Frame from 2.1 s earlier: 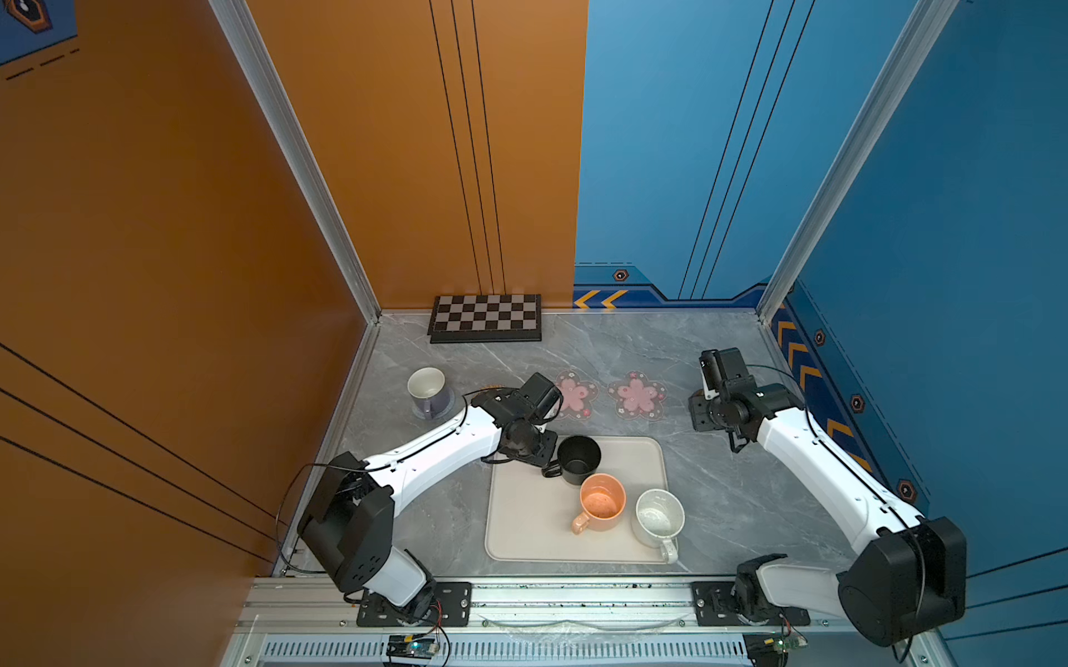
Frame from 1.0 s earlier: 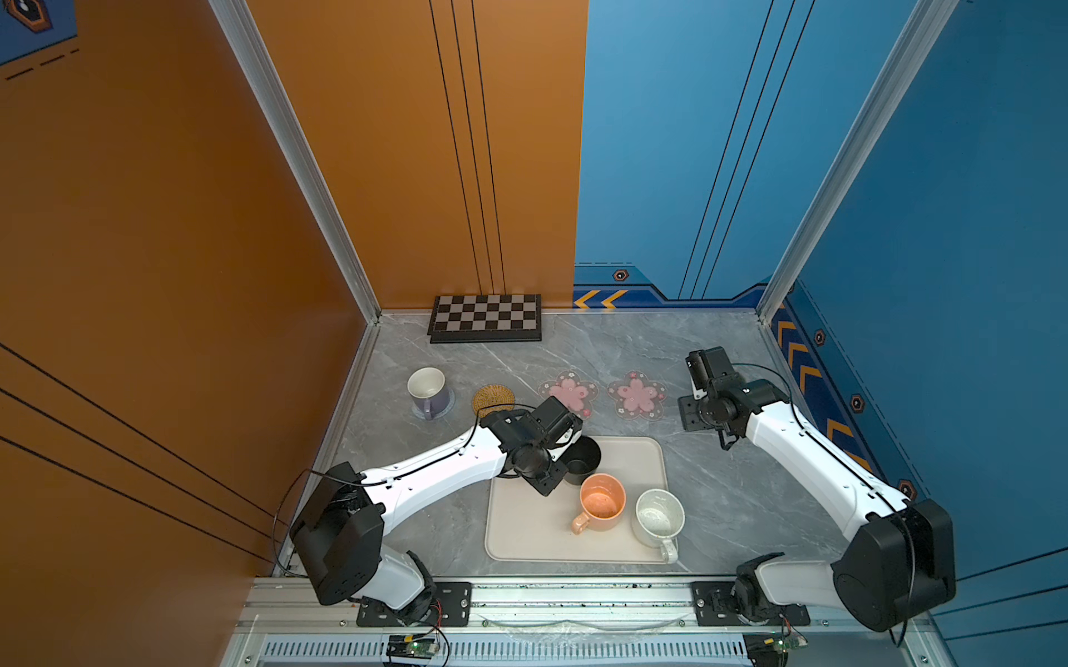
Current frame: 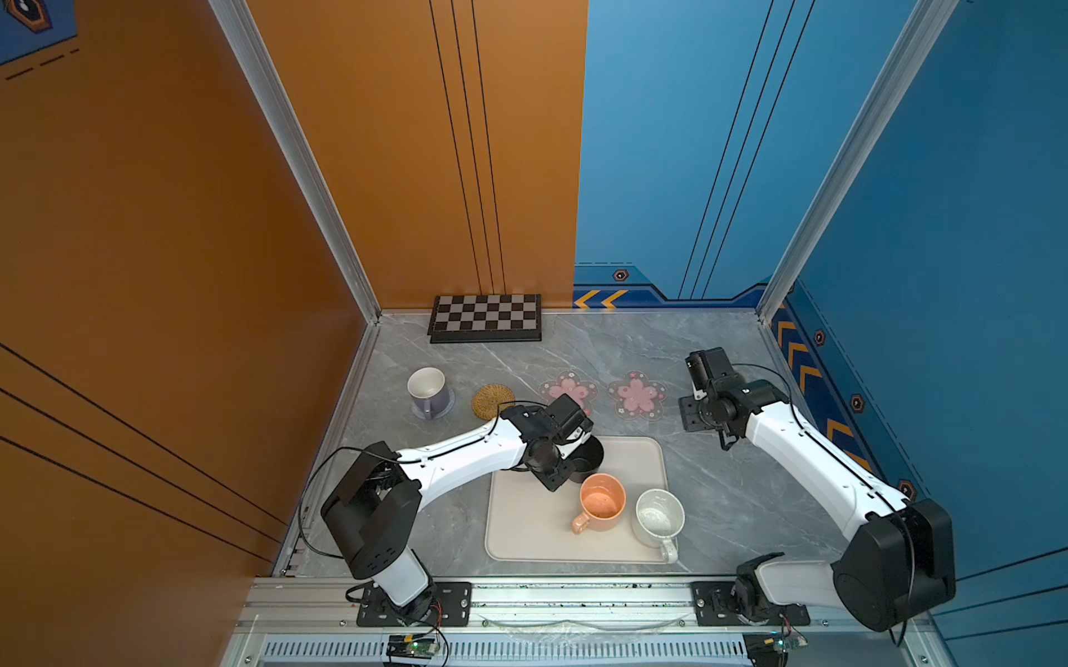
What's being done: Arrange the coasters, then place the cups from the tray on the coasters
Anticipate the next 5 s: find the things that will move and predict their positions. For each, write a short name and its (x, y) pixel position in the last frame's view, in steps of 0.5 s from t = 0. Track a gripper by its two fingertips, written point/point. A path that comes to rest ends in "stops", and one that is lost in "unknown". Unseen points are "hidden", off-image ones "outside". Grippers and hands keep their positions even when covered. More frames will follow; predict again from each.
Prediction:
black mug: (579, 457) (579, 456) (579, 454) (579, 454) (579, 454) (578, 453) (565, 440) (528, 408) (511, 394) (495, 381) (490, 377)
robot's left gripper: (550, 468)/(562, 480) (553, 473)/(565, 484) (554, 477)/(563, 485) (556, 475)/(566, 484) (560, 476)/(568, 483) (562, 476)/(567, 480) (547, 461)/(553, 465) (511, 435)/(517, 438) (492, 419)/(498, 420) (484, 408)/(490, 409) (486, 406)/(492, 406)

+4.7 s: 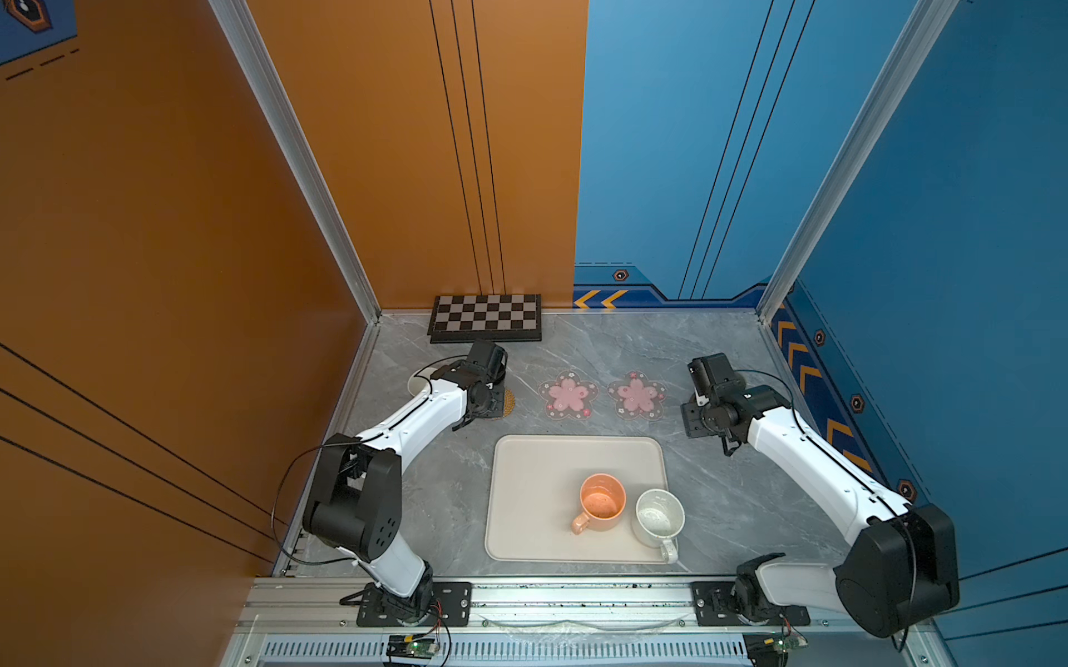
robot's left gripper: (482, 406)/(488, 406) (485, 406)/(491, 406) (485, 402)/(491, 402) (484, 409)/(490, 409) (486, 409)/(492, 409) (489, 410)/(495, 410) (489, 410)/(495, 410) (488, 409)/(495, 409) (484, 411)/(494, 410) (481, 412)/(492, 411) (494, 420)/(507, 421)

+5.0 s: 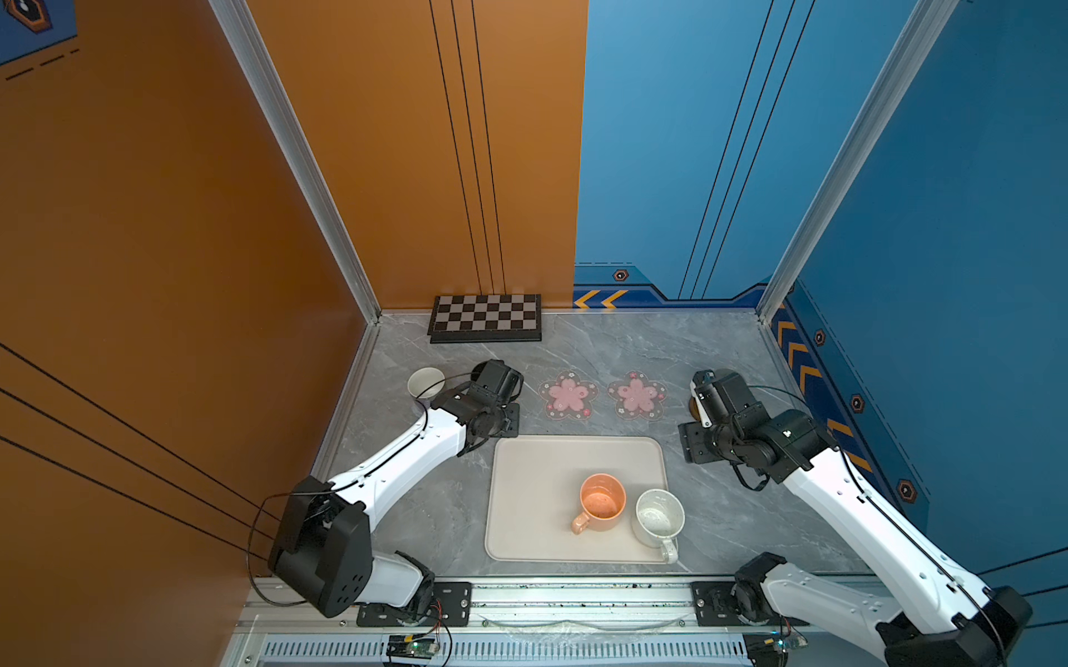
robot's left gripper: (496, 421)/(509, 421) (505, 438)/(519, 440) stops
robot's right gripper: (682, 440)/(716, 434) (660, 466)/(695, 456) (656, 491)/(691, 480) (654, 509)/(689, 501) (655, 542)/(690, 532) (657, 548)/(693, 538) (652, 552)/(687, 545) (652, 554)/(682, 548) (657, 552)/(673, 549) (662, 551)/(670, 550) (663, 536)/(672, 535)

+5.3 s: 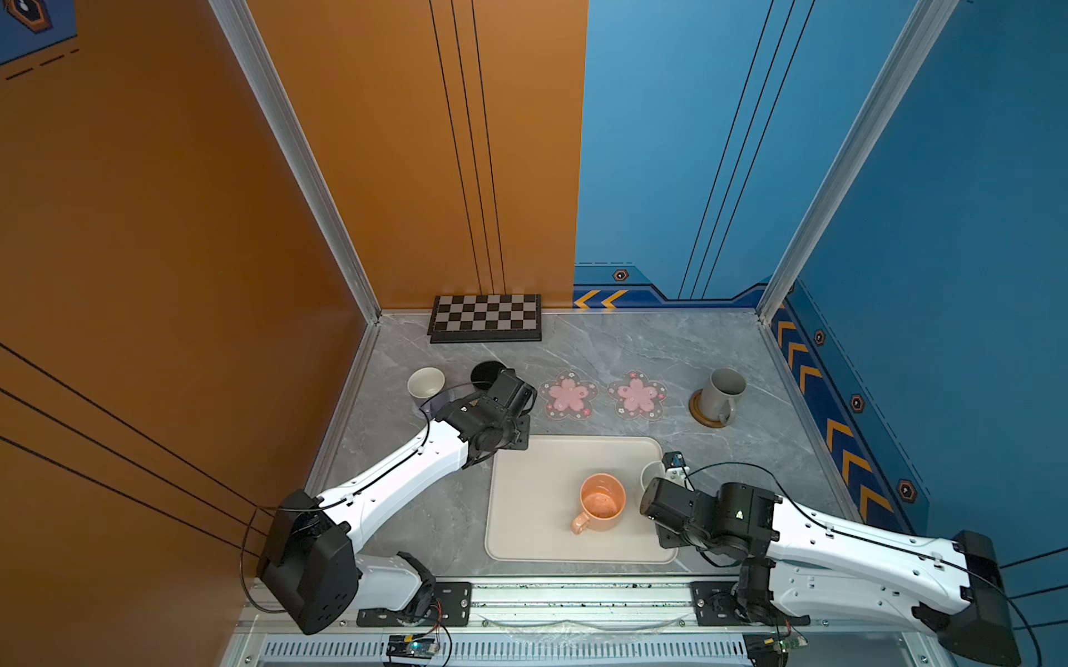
white mug: (662, 487) (662, 454) (656, 422) (653, 402) (651, 389) (646, 384) stops
robot's left gripper: (504, 430)/(519, 431) (506, 415)/(520, 415) (506, 408)/(520, 407) (507, 406)/(521, 405) (510, 404)/(523, 403) (517, 401)/(530, 401) (522, 401)/(535, 400) stops
robot's right gripper: (664, 521)/(672, 520) (666, 485)/(674, 484) (664, 452)/(672, 451) (658, 429)/(665, 428) (655, 409)/(662, 409) (647, 404)/(654, 403) (648, 396)/(655, 395) (644, 397)/(651, 397) stops

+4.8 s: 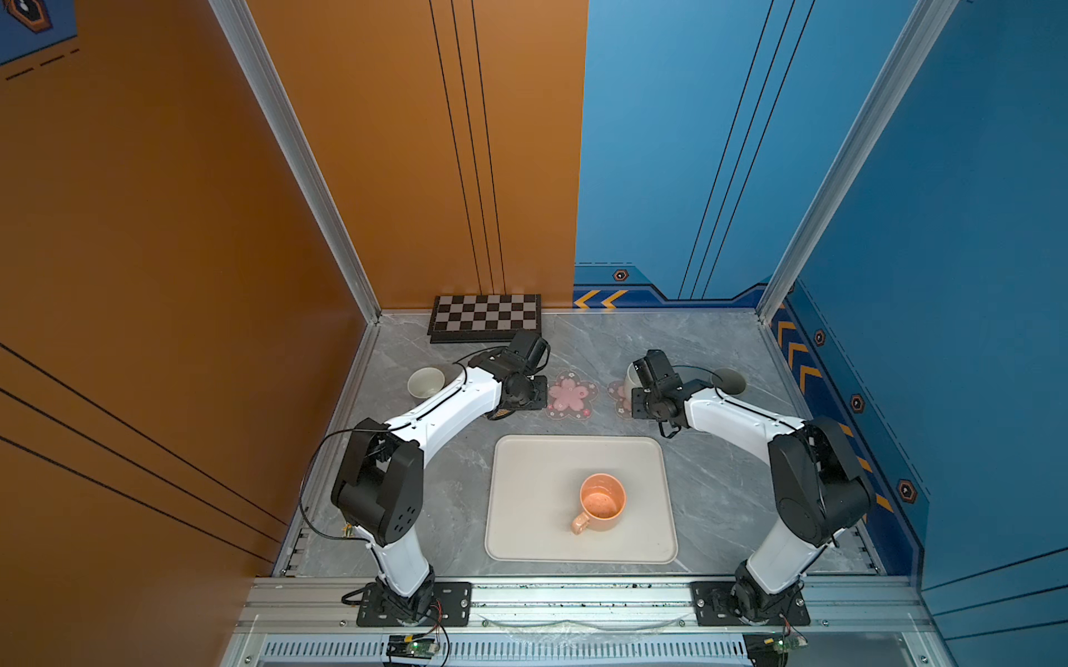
robot's left gripper: (527, 401)/(539, 400) (527, 408)/(540, 408) (538, 432)/(551, 435) (544, 456)/(559, 464) (556, 499)/(570, 511) (572, 525)/(585, 538) (579, 525)/(592, 539) (584, 526)/(597, 538) (583, 524)/(595, 534) (585, 523)/(592, 529) (578, 513)/(586, 517)
robot's right gripper: (640, 403)/(653, 403) (642, 399)/(662, 400) (662, 414)/(685, 417) (670, 435)/(695, 442) (669, 442)/(693, 450) stops

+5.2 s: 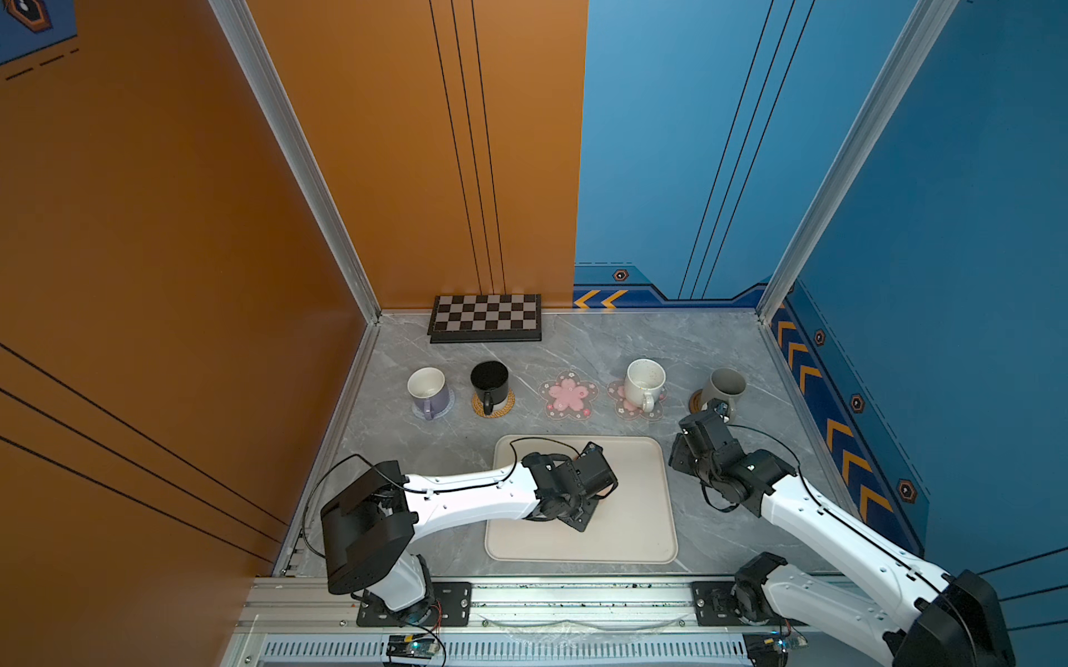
robot's left gripper: (572, 503)/(579, 508) (567, 435)/(575, 438) (579, 409)/(586, 411) (575, 400)/(582, 402) (575, 390)/(582, 391) (572, 387)/(580, 389) (571, 384)/(578, 386) (565, 385)/(572, 386) (560, 393)/(567, 395) stops
robot's right gripper: (674, 446)/(700, 455) (654, 448)/(681, 455) (651, 444)/(679, 450) (654, 442)/(683, 449) (640, 441)/(669, 446) (639, 440)/(669, 443) (645, 442)/(676, 446) stops

